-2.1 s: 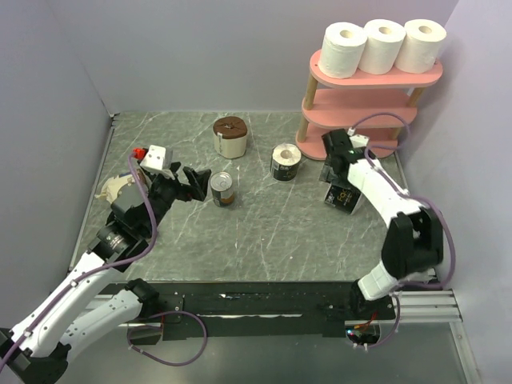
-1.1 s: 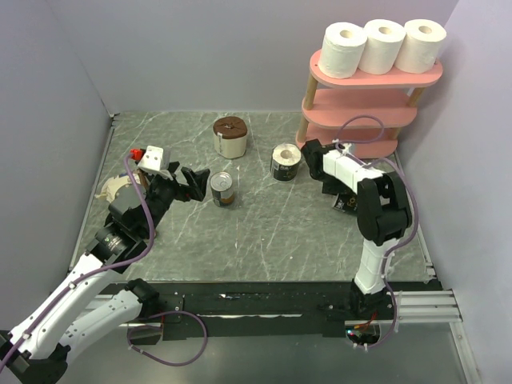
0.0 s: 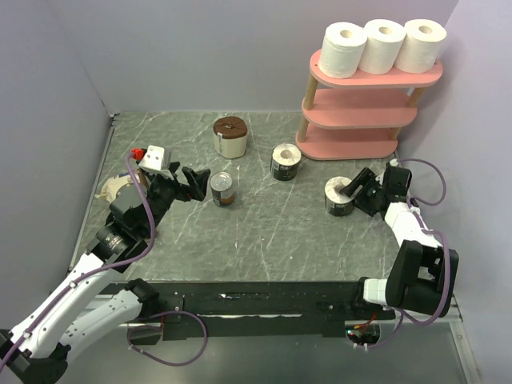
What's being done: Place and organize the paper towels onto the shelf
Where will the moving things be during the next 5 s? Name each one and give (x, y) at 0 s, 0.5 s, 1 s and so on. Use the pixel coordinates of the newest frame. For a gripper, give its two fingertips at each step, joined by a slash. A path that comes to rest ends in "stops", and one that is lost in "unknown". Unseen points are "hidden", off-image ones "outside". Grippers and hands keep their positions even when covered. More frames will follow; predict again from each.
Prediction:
black-wrapped paper roll: (339, 196) (339, 197) (339, 196) (342, 179) (353, 144) (366, 127) (378, 111) (381, 109) stops
robot's right gripper: (342, 191)/(356, 204) (345, 191)/(359, 202) (346, 193)/(355, 202) (347, 185)/(353, 193) (363, 144)/(368, 153) (377, 121)/(380, 131) (386, 114)/(389, 124) (396, 107)/(398, 117) (401, 91)/(405, 108) (397, 100)/(401, 114) (386, 106)/(389, 113)

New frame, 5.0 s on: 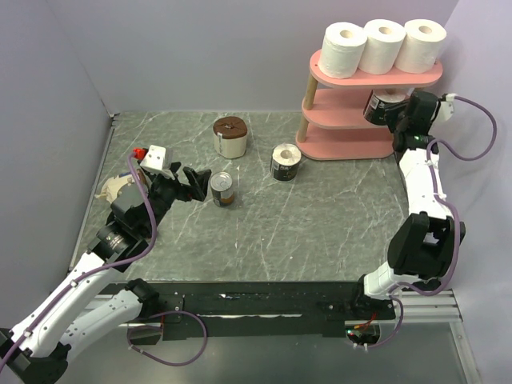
black-wrapped paper roll: (286, 162) (286, 162) (286, 162) (286, 162) (286, 162) (286, 162) (285, 162) (283, 162) (282, 162) (288, 154) (323, 136)
robot's right gripper: (387, 106)/(390, 113) (381, 110)/(384, 117) (387, 104)/(390, 111) (378, 109)/(384, 118) (312, 143)/(327, 156) (292, 154)/(305, 166) (288, 158)/(299, 168) (288, 157)/(297, 166) (286, 157)/(294, 164) (294, 153)/(303, 159) (336, 132)/(343, 140)

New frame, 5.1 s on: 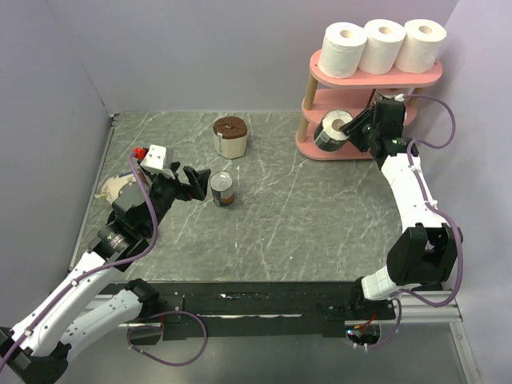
black-wrapped paper roll: (334, 130) (341, 114) (344, 109) (346, 109) (346, 109) (345, 105) (344, 101) stops
robot's left gripper: (180, 163)/(209, 169) (181, 163)/(210, 169) (181, 163)/(210, 169) (181, 163)/(210, 169) (181, 163)/(210, 169) (182, 164)/(211, 170) (184, 164)/(213, 170) (183, 168)/(212, 172) (190, 146)/(217, 142) (208, 133)/(232, 127) (209, 130)/(231, 126)
robot's right gripper: (342, 129)/(350, 137) (351, 112)/(357, 121) (354, 103)/(360, 114) (356, 98)/(364, 112) (354, 113)/(359, 120) (351, 108)/(354, 114) (349, 106)/(353, 113) (326, 128)/(336, 137) (295, 171)/(316, 175) (301, 178)/(323, 178) (299, 179)/(320, 179)

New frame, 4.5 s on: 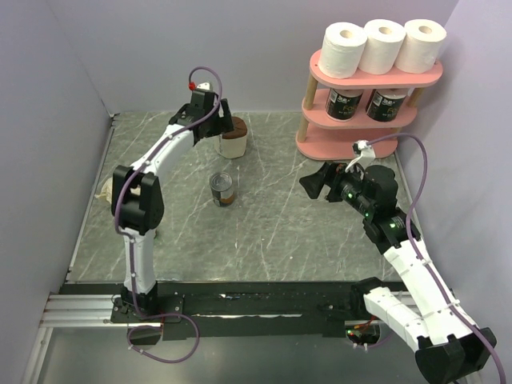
cream-wrapped paper roll with brown end: (230, 137) (230, 137) (230, 137) (230, 137) (230, 137) (230, 137) (230, 137) (231, 138) (236, 144) (261, 151) (266, 147)
robot's left gripper: (209, 133)/(232, 127) (208, 129)/(231, 125) (230, 116)/(253, 120) (232, 126)/(253, 131) (231, 127)/(250, 133) (230, 128)/(248, 136) (231, 128)/(247, 136) (234, 131)/(245, 135) (231, 134)/(239, 132) (250, 143)/(254, 137) (253, 139)/(255, 133)
robot's right gripper: (301, 179)/(323, 179) (299, 179)/(320, 179) (299, 180)/(320, 180) (302, 181)/(323, 180) (301, 181)/(323, 180) (302, 180)/(324, 180) (302, 180)/(324, 180) (300, 179)/(322, 179) (291, 165)/(310, 166) (282, 151)/(297, 155) (276, 153)/(290, 159)

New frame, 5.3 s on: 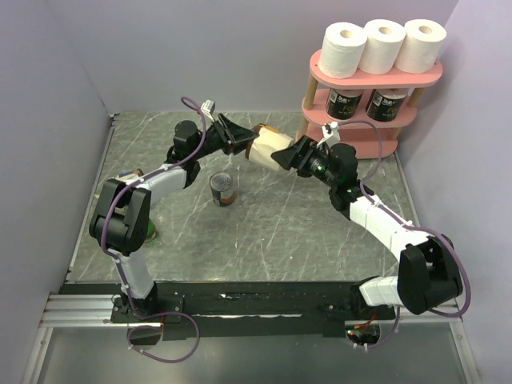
cream-wrapped paper roll with brown end: (269, 147) (270, 151) (271, 152) (287, 161) (331, 174) (344, 189) (343, 189) (342, 189) (341, 188) (342, 184) (352, 166)
robot's left gripper: (257, 140)/(259, 135) (257, 145)/(259, 139) (258, 146)/(259, 140) (257, 148)/(263, 138) (219, 119)/(237, 113) (184, 155)/(208, 152) (176, 159)/(202, 156) (177, 158)/(203, 156) (177, 158)/(203, 156) (177, 158)/(202, 156) (181, 160)/(207, 158)
robot's right gripper: (272, 154)/(286, 159) (269, 156)/(284, 160) (271, 155)/(282, 158) (283, 162)/(291, 163) (330, 173)/(342, 174) (335, 180)/(356, 179) (358, 171)/(379, 181) (349, 179)/(363, 192) (348, 182)/(358, 193) (351, 179)/(358, 188) (361, 163)/(367, 173)

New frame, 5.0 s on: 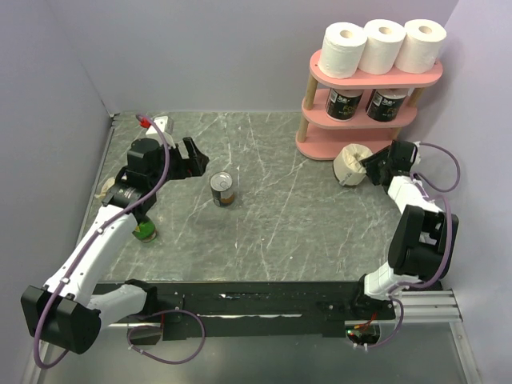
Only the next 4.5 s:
cream-wrapped paper roll with brown end: (353, 165) (364, 154) (372, 145) (371, 141) (367, 140) (368, 139) (368, 138) (372, 137) stops
robot's left gripper: (182, 160)/(207, 159) (182, 160)/(208, 159) (182, 160)/(208, 158) (181, 159)/(207, 158) (181, 159)/(207, 158) (181, 159)/(207, 158) (180, 159)/(206, 157) (180, 159)/(206, 157) (174, 158)/(201, 155) (142, 152)/(171, 141)
robot's right gripper: (362, 162)/(367, 172) (374, 153)/(378, 163) (382, 144)/(384, 154) (384, 130)/(386, 146) (383, 135)/(385, 147) (366, 144)/(367, 151) (354, 141)/(354, 148) (365, 139)/(365, 147) (369, 139)/(370, 147) (332, 154)/(339, 165)

